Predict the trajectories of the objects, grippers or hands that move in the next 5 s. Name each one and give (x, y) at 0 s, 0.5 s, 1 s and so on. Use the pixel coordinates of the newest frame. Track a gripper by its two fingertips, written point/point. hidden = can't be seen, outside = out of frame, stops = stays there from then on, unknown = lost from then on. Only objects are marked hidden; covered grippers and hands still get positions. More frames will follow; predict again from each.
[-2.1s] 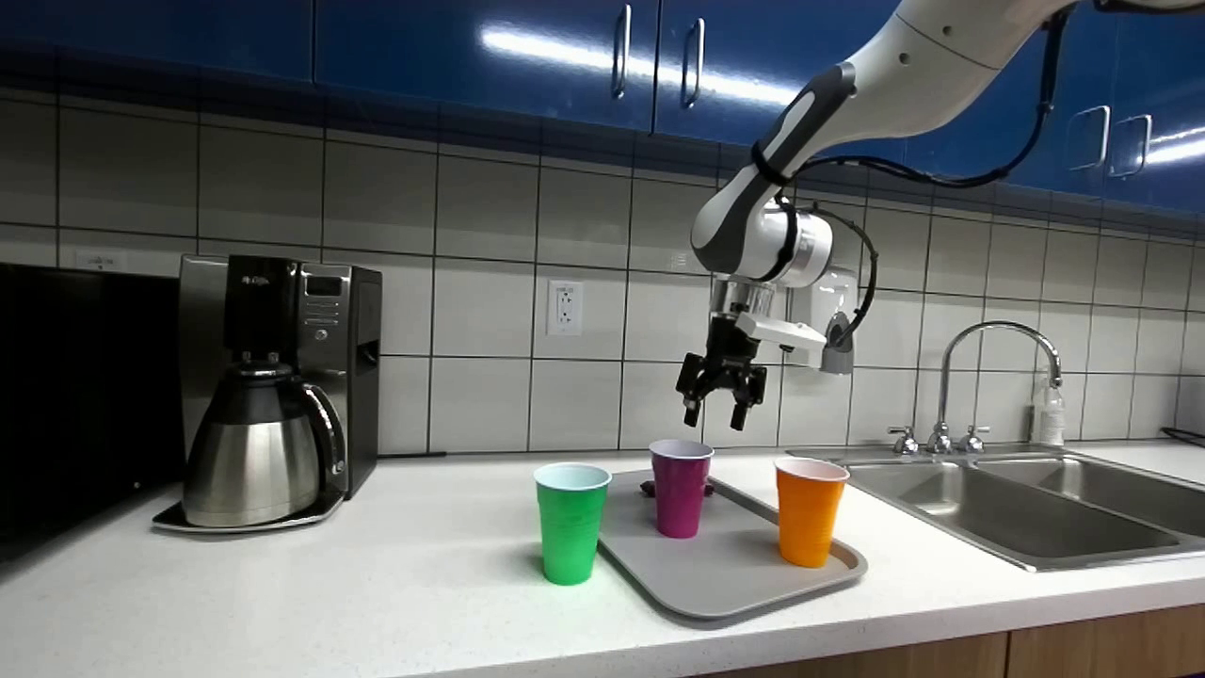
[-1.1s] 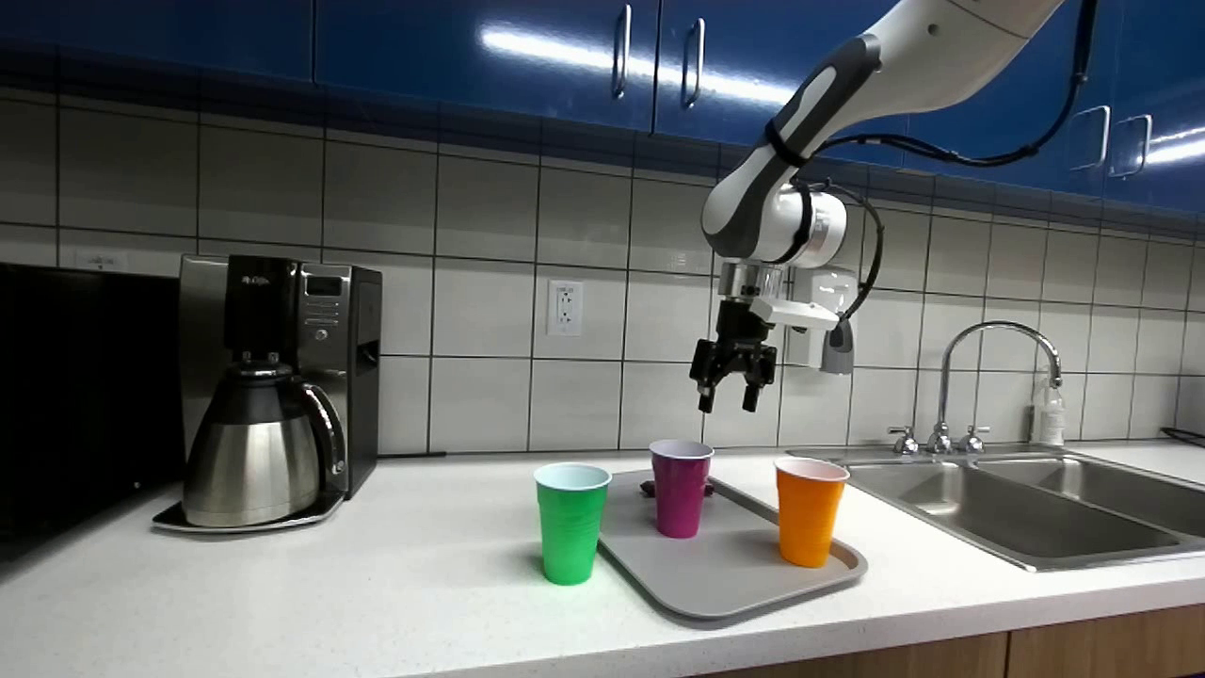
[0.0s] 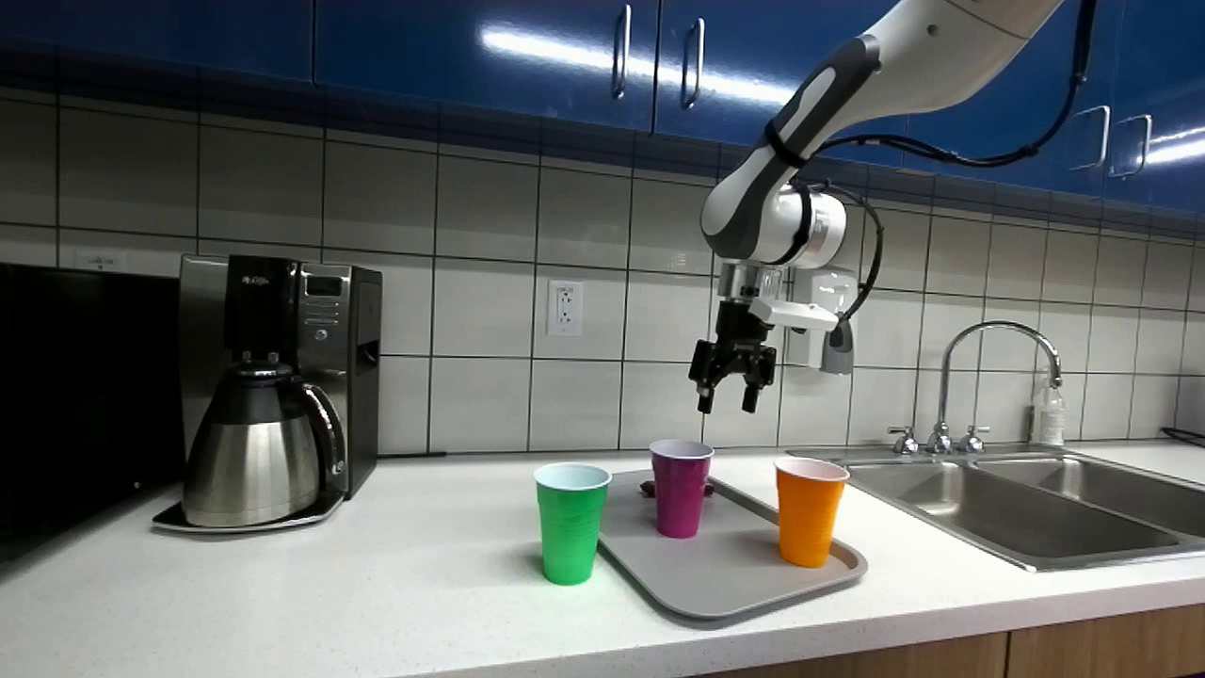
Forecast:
gripper: (746, 411)/(707, 413) (735, 407)/(695, 410) (712, 406)/(672, 411) (699, 406)/(659, 412) (693, 408)/(652, 416) (685, 418)/(638, 425) (681, 430)/(630, 437) (669, 437)/(616, 442) (663, 449)/(607, 455) (646, 462)/(588, 468) (626, 477)/(567, 482)

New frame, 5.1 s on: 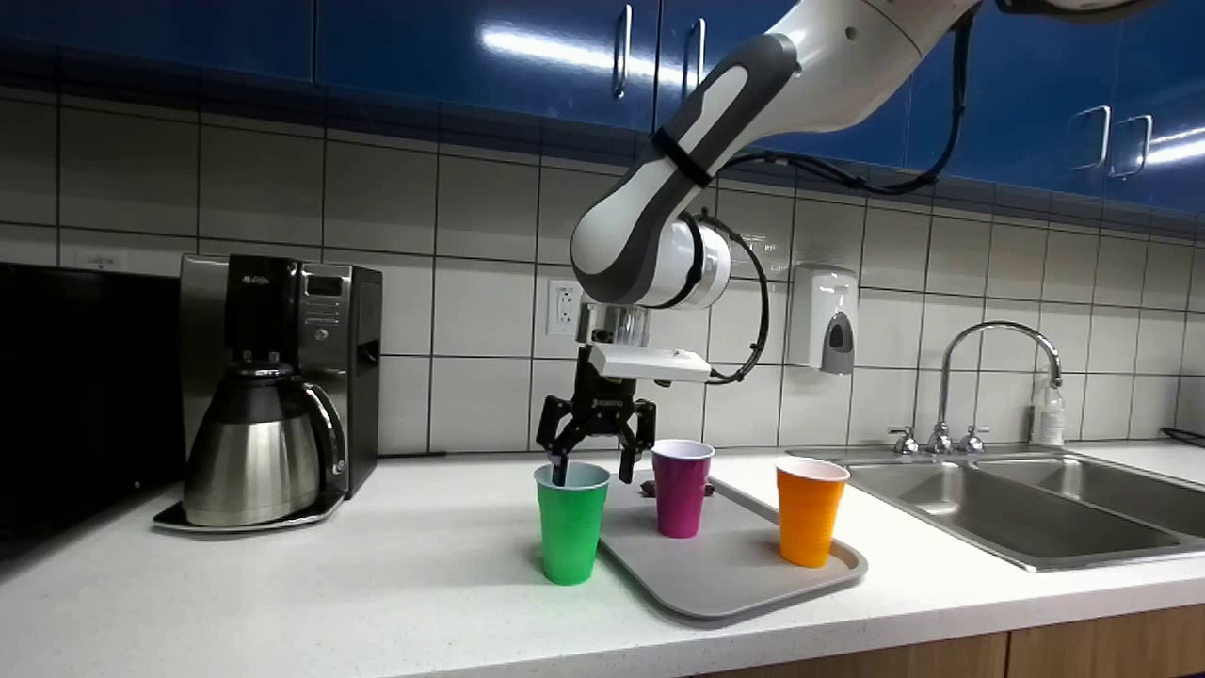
green plastic cup: (570, 522) (569, 522) (552, 522) (550, 518) (561, 485) (580, 458) (616, 465) (650, 474) (675, 483) (686, 495) (696, 506)
gripper: (622, 480)/(562, 486) (598, 493)/(562, 497) (578, 501)/(577, 501) (578, 499)/(576, 500) (578, 462)/(577, 462) (605, 443)/(603, 443) (639, 448)/(638, 448) (674, 456)/(673, 456) (699, 465)/(697, 465) (710, 476)/(709, 476) (721, 488)/(720, 488)

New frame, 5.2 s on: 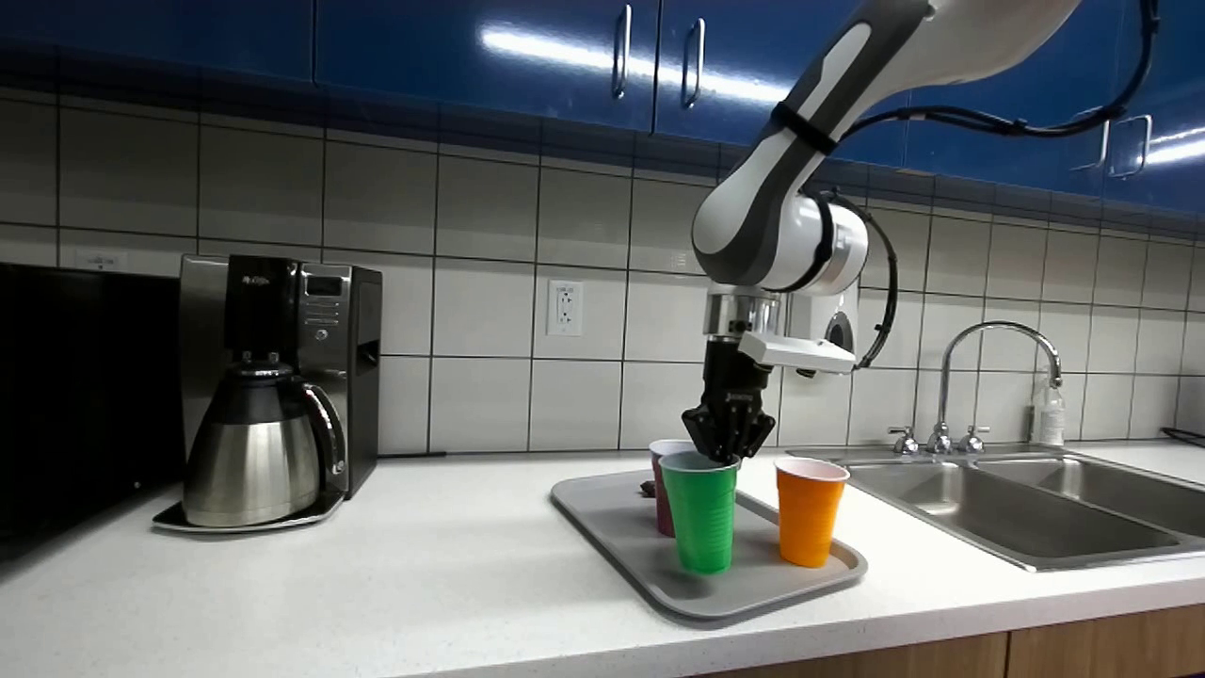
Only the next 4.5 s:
green plastic cup: (700, 510) (696, 515) (691, 520) (690, 525) stops
gripper: (723, 491)/(721, 492) (719, 494)/(718, 494) (713, 502)/(712, 502) (712, 507)/(710, 507) (723, 510)/(702, 512) (739, 502)/(690, 506) (737, 488)/(686, 490) (738, 459)/(689, 459) (753, 427)/(704, 426) (779, 406)/(730, 402)

